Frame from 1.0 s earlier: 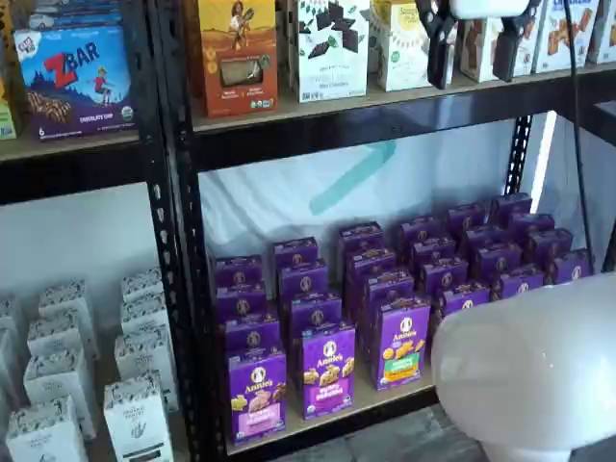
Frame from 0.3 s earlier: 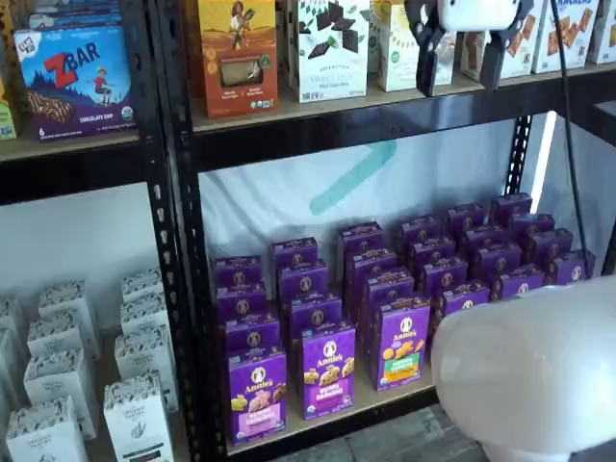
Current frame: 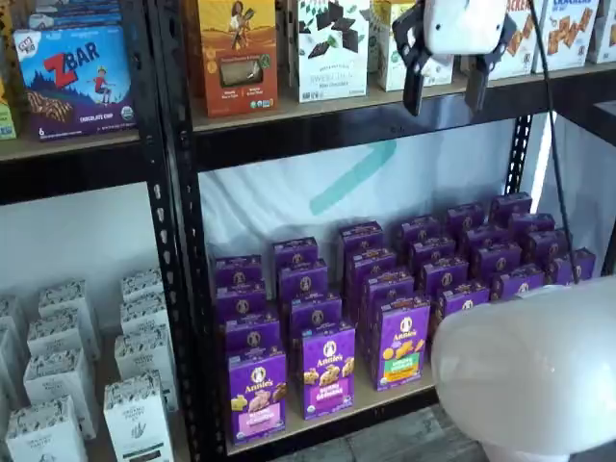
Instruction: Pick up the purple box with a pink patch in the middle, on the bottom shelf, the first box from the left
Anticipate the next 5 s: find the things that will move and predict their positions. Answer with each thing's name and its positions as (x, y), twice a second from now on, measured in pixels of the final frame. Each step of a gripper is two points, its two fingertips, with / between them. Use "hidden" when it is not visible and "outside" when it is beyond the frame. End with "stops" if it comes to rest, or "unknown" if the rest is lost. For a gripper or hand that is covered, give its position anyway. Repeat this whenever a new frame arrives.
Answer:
white two-finger gripper: (414, 115)/(475, 111) (395, 156)/(455, 152) (379, 199)/(437, 194) (365, 243)/(421, 237) (351, 287)/(405, 280) (338, 311)/(389, 303) (325, 330)/(373, 320) (312, 341)/(359, 331) (300, 344)/(346, 334) (289, 345)/(332, 335) (278, 346)/(319, 337)

